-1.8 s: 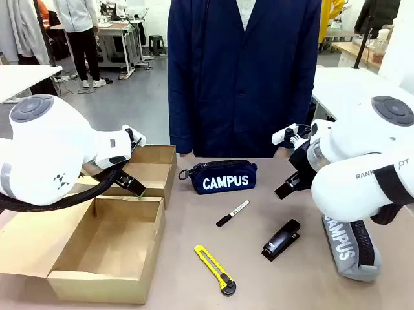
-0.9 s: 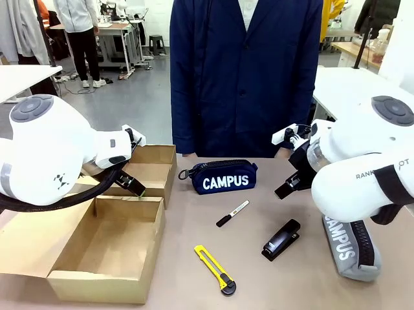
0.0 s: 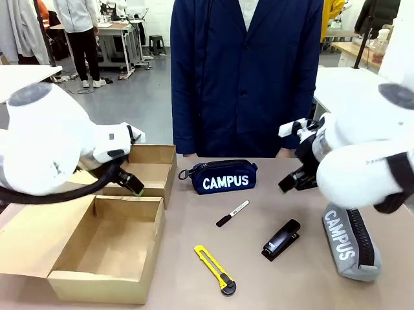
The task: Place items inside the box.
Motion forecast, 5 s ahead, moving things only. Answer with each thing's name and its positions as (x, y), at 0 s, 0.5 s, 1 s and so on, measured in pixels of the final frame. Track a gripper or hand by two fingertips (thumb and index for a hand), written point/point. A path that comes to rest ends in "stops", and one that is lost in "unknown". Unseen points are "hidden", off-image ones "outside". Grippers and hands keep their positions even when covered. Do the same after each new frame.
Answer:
grey CAMPUS pencil case: (351, 238) (351, 238) (351, 238) (351, 238) (351, 238) (351, 238) (329, 214) (272, 156) (192, 144) (139, 147) (132, 166)
human hand on the left: (196, 161)/(191, 169) (196, 161)/(191, 169) (196, 161)/(191, 169) (196, 161)/(191, 169) (195, 160)/(190, 168) (194, 159)/(188, 167) (200, 150)/(196, 158) (219, 128)/(217, 138) (173, 119)/(164, 126) (142, 126)/(128, 129) (139, 151)/(123, 156)
human hand on the right: (276, 160)/(280, 168) (276, 160)/(280, 168) (275, 159)/(280, 168) (275, 159)/(279, 167) (302, 185)/(313, 195) (329, 212)/(347, 223) (320, 203)/(341, 216) (255, 141)/(274, 155) (255, 135)/(262, 144) (264, 142)/(266, 148) (274, 157)/(279, 165)
robot's left gripper: (140, 194)/(117, 181) (96, 134)/(77, 144) outside outside outside stops
robot's right gripper: (307, 177)/(282, 187) (382, 141)/(362, 119) outside outside outside outside outside outside (404, 179)/(386, 172) (378, 174)/(367, 177) (316, 171)/(322, 184)

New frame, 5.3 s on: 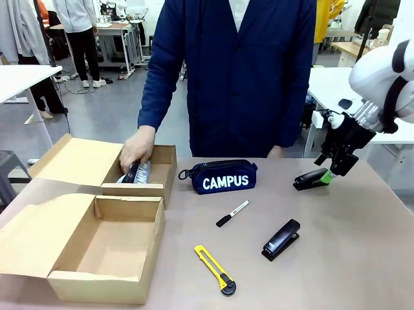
black stapler: (312, 179) (312, 179) (312, 179) (312, 181) (312, 182) (330, 179) (374, 194) (395, 207) (369, 209) (385, 201) (365, 186)
yellow utility knife: (215, 270) (215, 270) (215, 270) (215, 270) (215, 270) (215, 270) (215, 270) (215, 270) (218, 266) (201, 211) (162, 160)
human hand on the left: (143, 162)/(126, 172) (166, 157)/(155, 163) (189, 152)/(184, 155) outside outside (199, 136)/(196, 141) (213, 156)/(210, 165) (230, 217)/(231, 239) (231, 258)/(235, 282) (212, 209)/(212, 225) (169, 159)/(164, 168)
human hand on the right: (268, 158)/(273, 166) (264, 158)/(269, 166) (260, 158)/(265, 166) (265, 158)/(269, 166) (267, 158)/(272, 166) (266, 159)/(271, 166) (271, 158)/(275, 166) (276, 157)/(280, 165) (278, 156)/(282, 164) (280, 158)/(284, 166) (281, 161)/(285, 169)
robot's right gripper: (316, 166)/(322, 181) (315, 165)/(323, 182) (312, 177)/(318, 189) (314, 182)/(317, 187) (314, 181)/(317, 187) (320, 179)/(321, 184) (384, 195)/(378, 199) (408, 210)/(401, 212) (373, 222)/(364, 222) (389, 204)/(376, 200) (392, 184)/(379, 179)

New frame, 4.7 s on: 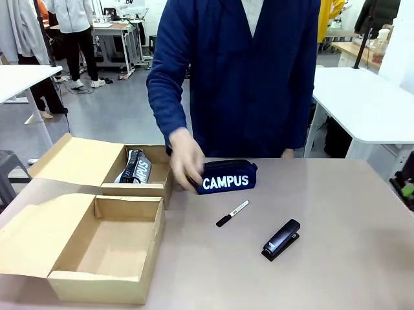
black stapler: (406, 196) (338, 179) (253, 220) (170, 241) (96, 231) (100, 239) (105, 255) (103, 258) stops
yellow utility knife: (189, 176) (144, 149) (148, 165) (151, 175) hidden hidden hidden hidden hidden hidden hidden
white marker with black cap: (233, 214) (233, 214) hidden hidden (233, 214) (233, 214) (233, 214) (233, 214) (233, 214) (233, 214) (221, 205)
human hand on the left: (201, 172)/(199, 185) (148, 151)/(141, 157) (154, 163)/(149, 171) (158, 170)/(154, 180) outside outside outside outside outside outside outside
robot's right gripper: outside/(403, 193) (331, 184)/(320, 179) (211, 248)/(198, 246) (203, 251)/(190, 250) (104, 236)/(88, 238) (110, 240)/(96, 242) (120, 239)/(82, 244) (110, 243)/(72, 245) (112, 240)/(70, 241) (147, 253)/(101, 260) (142, 229)/(98, 231)

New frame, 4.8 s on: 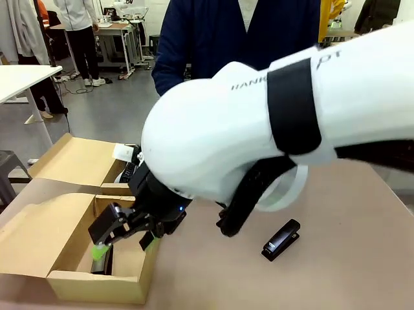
white marker with black cap: (233, 214) (204, 192) (174, 170) (156, 164) (154, 177) stops
human hand on the left: outside outside outside (161, 151)/(153, 158) (168, 149)/(161, 159) (197, 129)/(193, 134) outside outside outside outside (184, 158)/(179, 165)
human hand on the right: outside outside outside outside (267, 159)/(272, 167) (261, 159)/(266, 166) (258, 158)/(264, 166) (260, 158)/(265, 165) (257, 154)/(261, 160) (250, 145)/(251, 149) (264, 191)/(273, 205)
robot's right gripper: (140, 249)/(95, 255) (162, 227)/(120, 222) (139, 247)/(96, 254) (200, 185)/(173, 170) (374, 70)/(399, 0) outside outside outside outside outside outside

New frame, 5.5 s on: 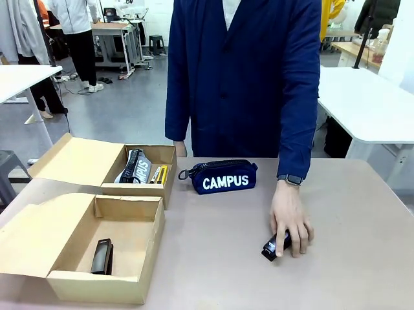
black stapler: (281, 240) (244, 195) (208, 150) (168, 150) (150, 168) (152, 173) (151, 174) (149, 173) stops
human hand on the left: (186, 156)/(182, 163) (190, 145)/(183, 155) (194, 134)/(185, 147) (173, 150)/(159, 160) (159, 169)/(140, 175) (161, 175)/(143, 179) (158, 176)/(143, 178) (152, 150)/(139, 153) outside outside outside
human hand on the right: (274, 232)/(279, 256) (245, 181)/(247, 202) (217, 129)/(215, 149) (239, 137)/(241, 146) (268, 157)/(274, 162) (270, 158)/(275, 165) (267, 158)/(272, 166) (266, 158)/(271, 166) (264, 158)/(269, 166) (262, 158)/(268, 166) (261, 158)/(266, 165)
robot's right gripper: outside outside (343, 204)/(320, 194) (293, 208)/(270, 203) (259, 179)/(244, 187) (219, 158)/(219, 175) (224, 163)/(227, 180) (222, 160)/(224, 178) (222, 174)/(222, 179) (221, 178)/(221, 178) (222, 178)/(222, 179)

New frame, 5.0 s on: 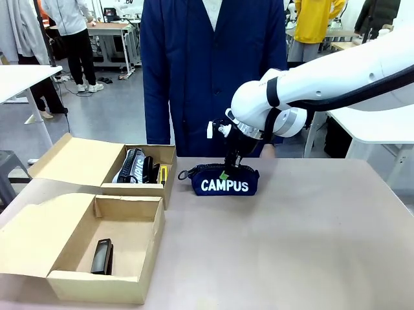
navy CAMPUS pencil case: (224, 180) (243, 193) (261, 217) (268, 244) (272, 234) (300, 206) (306, 196) (280, 216) (253, 235) (209, 228) (161, 215)
cardboard box with hinged lid: (116, 170) (116, 170) (116, 170) (116, 170) (120, 169) (130, 165) (137, 164) (139, 169) (140, 173) hidden hidden
human hand on the left: outside outside outside outside (138, 128)/(124, 135) (136, 105)/(117, 117) (140, 97)/(122, 111) (153, 112)/(142, 122) (166, 126)/(163, 134) outside outside
human hand on the right: (261, 158)/(266, 165) outside outside (190, 144)/(186, 153) (113, 143)/(99, 163) (114, 127)/(95, 162) (124, 125)/(107, 162) (148, 141)/(142, 165) (172, 158)/(178, 167) outside outside
robot's right gripper: (222, 178)/(222, 179) (233, 176)/(232, 177) (261, 223)/(260, 225) (266, 235)/(265, 236) (241, 239)/(239, 240) (265, 180)/(262, 179) (326, 199)/(322, 197) (300, 213)/(296, 212) (243, 234)/(239, 233) (287, 195)/(283, 194) (224, 193)/(221, 192)

